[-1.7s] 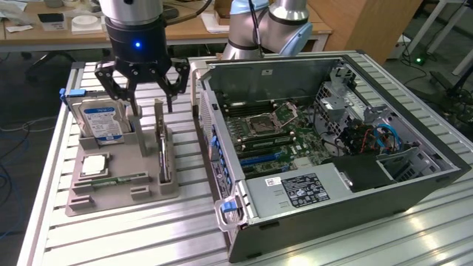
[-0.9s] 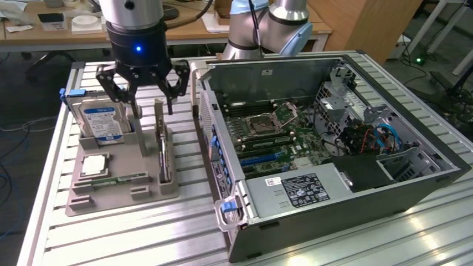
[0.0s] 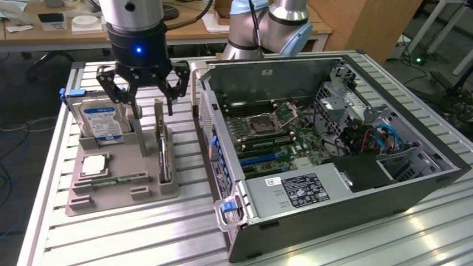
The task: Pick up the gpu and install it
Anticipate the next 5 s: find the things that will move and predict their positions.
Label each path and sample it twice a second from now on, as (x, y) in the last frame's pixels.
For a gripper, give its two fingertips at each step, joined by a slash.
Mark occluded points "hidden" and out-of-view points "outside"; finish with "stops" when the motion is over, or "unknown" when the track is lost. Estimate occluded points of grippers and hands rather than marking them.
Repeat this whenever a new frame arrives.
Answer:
gripper: (169, 113)/(138, 116) (169, 113)/(138, 117) (169, 114)/(139, 117) (169, 115)/(139, 119) (169, 116)/(139, 120) (169, 118)/(139, 121) (169, 119)/(140, 122) (170, 120)/(140, 124) stops

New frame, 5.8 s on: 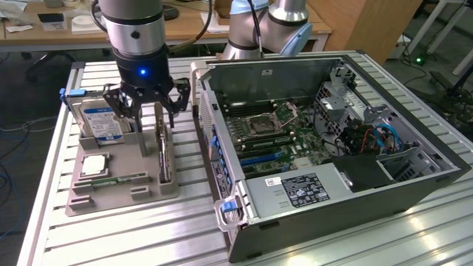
gripper: (170, 126)/(141, 129) (171, 127)/(142, 131) (171, 129)/(142, 133) (171, 130)/(143, 134) (172, 131)/(144, 134) (172, 131)/(144, 135) (173, 132)/(145, 136) (175, 133)/(147, 137) (175, 137)/(148, 140) (175, 140)/(148, 143) (175, 143)/(148, 146)

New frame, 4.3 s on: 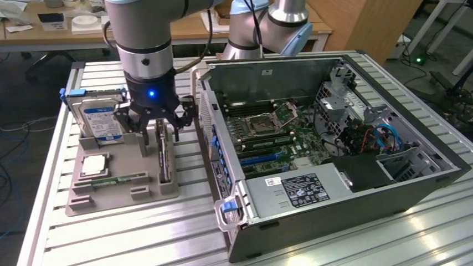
gripper: (175, 139)/(148, 142) (175, 142)/(148, 145) (175, 144)/(148, 147) (175, 147)/(149, 150) (175, 150)/(149, 152) (176, 152)/(150, 154) (176, 154)/(150, 157) (176, 155)/(151, 158) (176, 155)/(151, 158) (173, 156)/(154, 158) (171, 157)/(157, 159)

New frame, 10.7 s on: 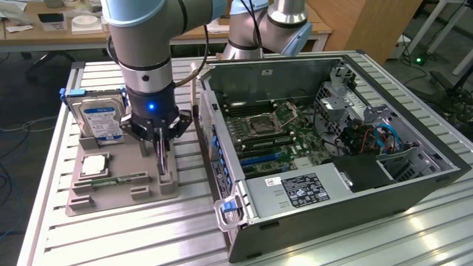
graphics card: (160, 142) (160, 139) (159, 137) (159, 134) (158, 132) (158, 129) (157, 125) (156, 121) (156, 117) (155, 113) (154, 107)
gripper: (167, 149)/(158, 149) (166, 145)/(157, 146) (166, 142)/(156, 142) (165, 138)/(156, 139) (164, 137)/(155, 138) (164, 136)/(154, 137) (163, 132)/(154, 133) (162, 127)/(153, 128) (162, 123)/(152, 123) (161, 119)/(151, 119) (160, 113)/(150, 114)

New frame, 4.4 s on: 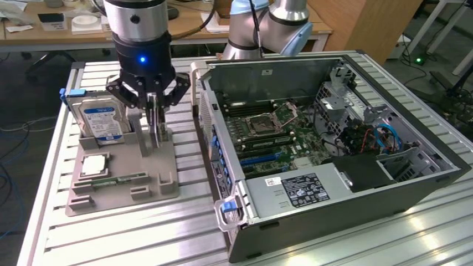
graphics card: (155, 115) (154, 108) (153, 102) (152, 95) (150, 87) (149, 81) (149, 76) stops
gripper: (161, 120)/(151, 120) (160, 114)/(150, 115) (159, 107)/(149, 108) (158, 100)/(147, 101) (157, 93)/(146, 94) (156, 86)/(145, 87) stops

